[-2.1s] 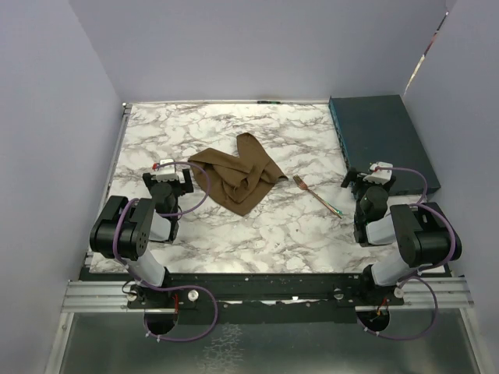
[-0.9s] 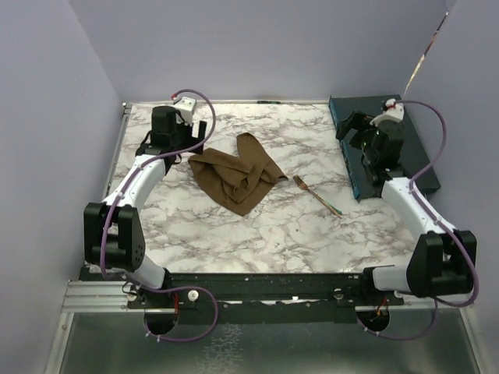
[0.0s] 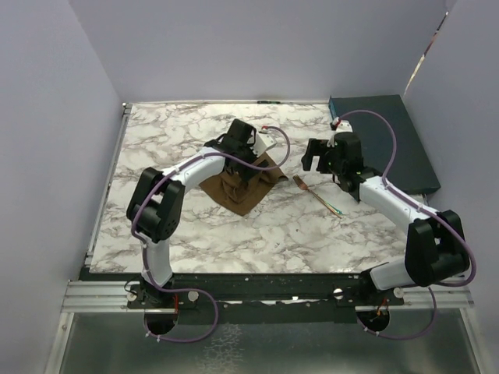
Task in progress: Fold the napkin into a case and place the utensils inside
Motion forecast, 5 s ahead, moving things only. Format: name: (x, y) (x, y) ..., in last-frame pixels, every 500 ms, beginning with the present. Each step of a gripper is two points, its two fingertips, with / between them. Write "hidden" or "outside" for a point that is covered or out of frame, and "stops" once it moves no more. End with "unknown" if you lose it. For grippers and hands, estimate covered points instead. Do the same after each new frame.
brown cloth napkin: (238, 175) (238, 175) (238, 175) (234, 169) (231, 171) (231, 171) (233, 160) (236, 137) (232, 122) (234, 119) (239, 105)
robot's left gripper: (236, 154)/(250, 174) (247, 156)/(253, 165) (244, 158)/(244, 159) (220, 117)/(221, 118) (199, 123)/(200, 123) (194, 123)/(194, 124) (182, 111)/(182, 111) (171, 64)/(171, 65) (166, 60)/(166, 60) (167, 54)/(168, 54) (160, 23)/(161, 24)
robot's right gripper: (304, 159)/(328, 160) (304, 162)/(327, 164) (301, 163)/(322, 165) (266, 174)/(287, 169) (239, 181)/(258, 167) (247, 182)/(262, 165) (262, 142)/(262, 142) (276, 84)/(276, 84) (280, 90)/(280, 90) (278, 77)/(278, 77) (274, 48)/(274, 48)

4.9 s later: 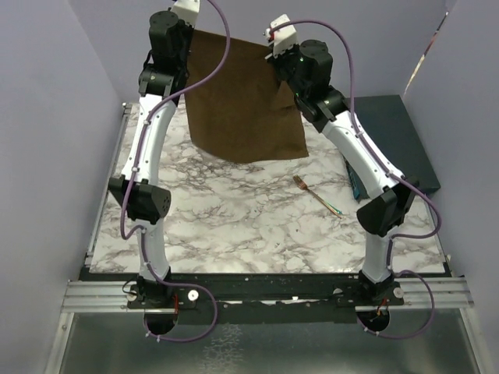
brown cloth napkin: (242, 100) (229, 122) (212, 178) (204, 183) (203, 183) (212, 174) stops
robot's left gripper: (168, 27)/(168, 27) (138, 81)/(139, 81) (128, 175)/(129, 175) (132, 183)/(133, 183) (136, 189)/(137, 189) (140, 186)/(140, 186) (144, 186)/(144, 187) (143, 185)/(144, 186) (142, 181)/(142, 181) stops
robot's right gripper: (277, 49)/(277, 49) (247, 123)/(247, 123) (232, 225)/(233, 222) (243, 199)/(250, 192) (253, 174)/(256, 174) (254, 159)/(268, 158) (255, 208)/(275, 195) (244, 235)/(259, 222) (254, 220)/(264, 213) (250, 232)/(267, 218) (250, 236)/(261, 226)

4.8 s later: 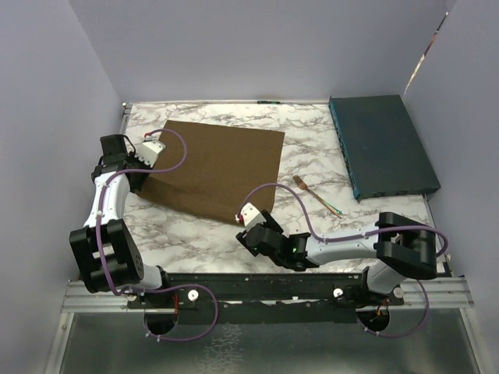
brown cloth napkin: (213, 171) (211, 169) (211, 167) (213, 171) (215, 174) (218, 176) (219, 171) (221, 167) stops
robot's left gripper: (141, 180)/(142, 180) (139, 173)/(139, 173) (138, 170)/(138, 170) (140, 184)/(140, 184) (148, 217)/(149, 218) (155, 165)/(155, 165) (153, 137)/(153, 137) (164, 134)/(164, 134) (172, 136)/(172, 136) (170, 134)/(171, 134) (170, 132)/(170, 132)
robot's right gripper: (248, 236)/(263, 223) (255, 223)/(255, 223) (259, 208)/(259, 208) (261, 222)/(261, 222) (269, 228)/(269, 228) (278, 188)/(278, 188) (281, 163)/(281, 163) (283, 156)/(283, 156) (280, 155)/(280, 155) (283, 155)/(283, 155) (283, 148)/(283, 148)

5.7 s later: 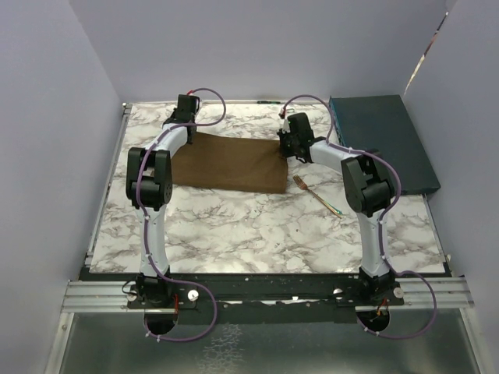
robot's left gripper: (169, 133)/(170, 134) (167, 134)/(167, 134) (165, 135)/(165, 135) (165, 135)/(165, 135) (166, 135)/(167, 135) (160, 131)/(179, 139) (167, 138)/(189, 148) (171, 169)/(190, 179) stops
robot's right gripper: (281, 151)/(281, 151) (282, 150)/(282, 150) (273, 146)/(291, 143) (273, 149)/(291, 144) (272, 139)/(285, 135) (280, 147)/(283, 146) (268, 145)/(269, 145) (247, 186)/(247, 186) (259, 196)/(259, 196) (244, 171)/(244, 171) (242, 188)/(242, 188)

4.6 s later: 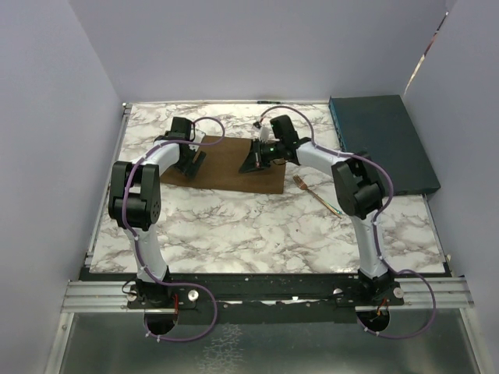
robot's left gripper: (168, 167)/(188, 177) (168, 166)/(188, 176) (195, 158)/(216, 168) (225, 182)/(230, 184) (228, 184)/(229, 184) (234, 178)/(235, 178) (238, 195)/(238, 195) (212, 194)/(212, 194) (191, 192)/(192, 192) (164, 188)/(164, 188) (145, 179)/(145, 179)
robot's right gripper: (240, 172)/(240, 172) (242, 188)/(242, 188) (242, 188)/(242, 188) (243, 189)/(243, 189) (243, 190)/(243, 190) (244, 192)/(244, 192) (247, 196)/(247, 196) stops

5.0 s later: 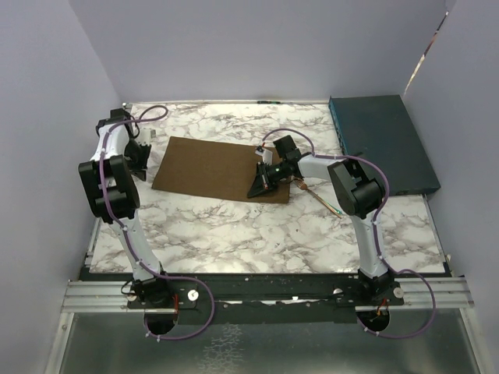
robot's left gripper: (145, 180)/(145, 180) (185, 177)/(185, 177) (177, 187)/(177, 187) (171, 184)/(171, 184) (170, 184)/(170, 184) (170, 184)/(170, 184) (170, 184)/(170, 184) (177, 183)/(185, 186) (169, 176)/(181, 180) (143, 179)/(155, 183) (144, 183)/(153, 187)
robot's right gripper: (250, 197)/(250, 197) (250, 196)/(250, 196) (252, 197)/(252, 197) (264, 207)/(265, 208) (273, 206)/(274, 206) (263, 198)/(263, 198) (269, 203)/(273, 203) (274, 194)/(288, 196) (280, 200)/(294, 205) (283, 199)/(289, 202) (286, 195)/(286, 195)

